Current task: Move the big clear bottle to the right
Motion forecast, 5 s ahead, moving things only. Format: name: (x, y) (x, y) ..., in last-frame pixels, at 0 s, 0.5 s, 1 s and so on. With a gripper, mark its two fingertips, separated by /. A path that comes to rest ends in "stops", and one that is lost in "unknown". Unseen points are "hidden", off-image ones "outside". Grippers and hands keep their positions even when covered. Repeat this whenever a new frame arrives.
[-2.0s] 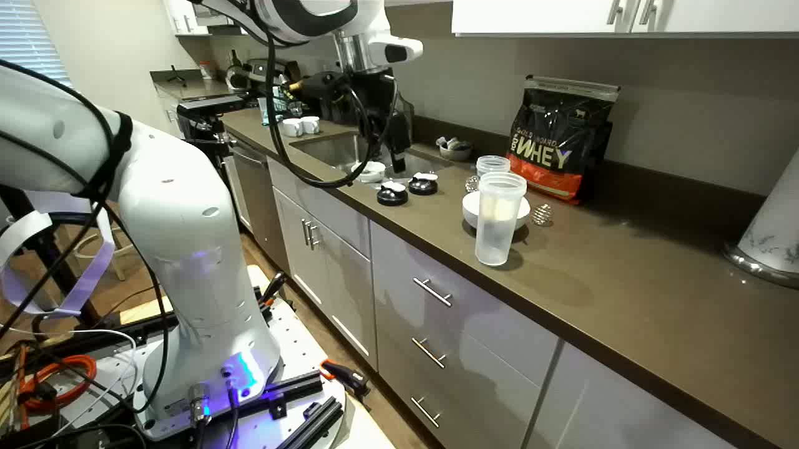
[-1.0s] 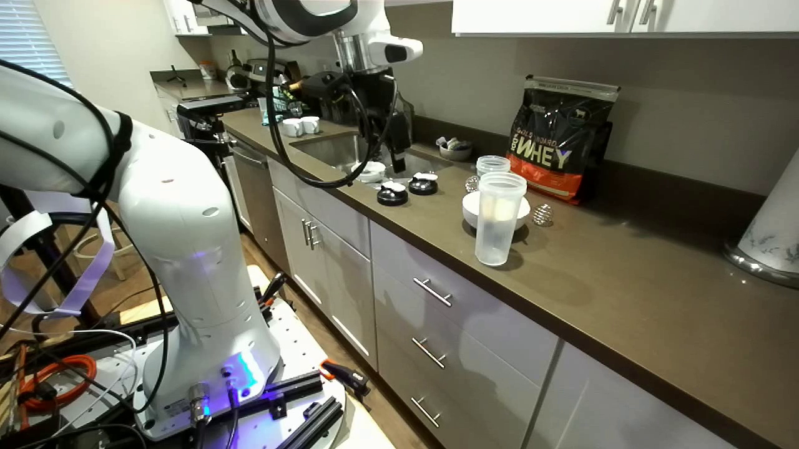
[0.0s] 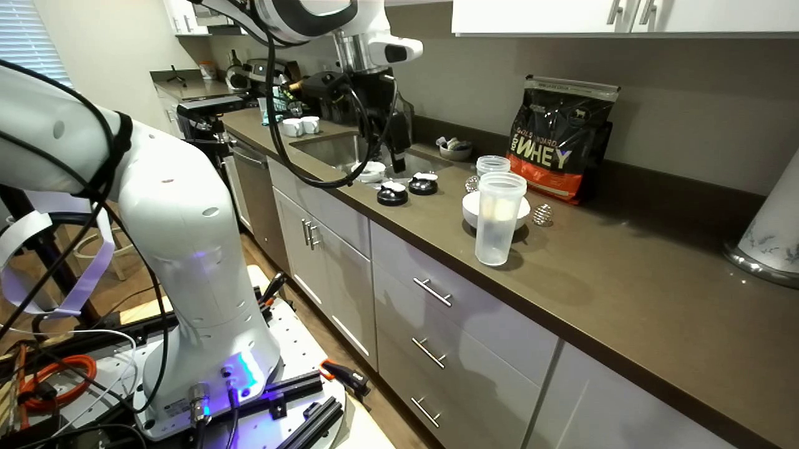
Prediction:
big clear plastic bottle: (498, 218) (498, 218) (498, 218) (498, 218) (498, 218) (498, 218) (498, 218) (497, 218) (494, 217) (516, 220) (544, 223)
gripper: (400, 172)/(379, 161) (416, 162)/(397, 151) (452, 154)/(434, 144) (459, 154)/(440, 144) (465, 159)/(445, 148) (481, 165)/(458, 153) (489, 175)/(466, 163) (486, 186)/(473, 178) (485, 189)/(483, 187) (508, 190)/(505, 188) (534, 192)/(532, 191)

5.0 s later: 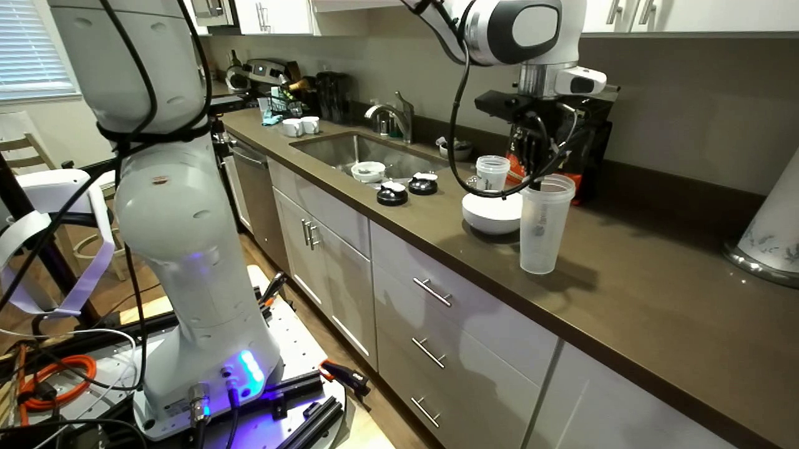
big clear plastic bottle: (544, 223) (551, 226) (557, 228) (558, 229) (557, 231) (565, 231) (578, 236) (590, 240) (601, 241) (612, 242) (617, 242)
gripper: (534, 192)/(532, 191) (546, 193)/(543, 192) (547, 195)/(544, 194) (546, 198)/(543, 196) (545, 198)/(543, 197) (555, 197)/(553, 196) (572, 204)/(570, 202) (592, 209)/(590, 207) (607, 210)/(605, 208) stops

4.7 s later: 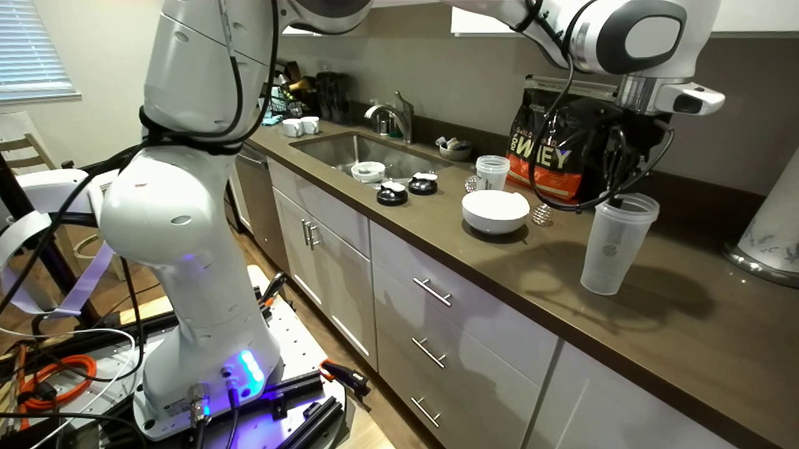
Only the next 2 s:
gripper: (613, 210)/(612, 208) (615, 213)/(608, 204) (632, 209)/(615, 190) (629, 197)/(611, 177) (621, 185)/(601, 166)

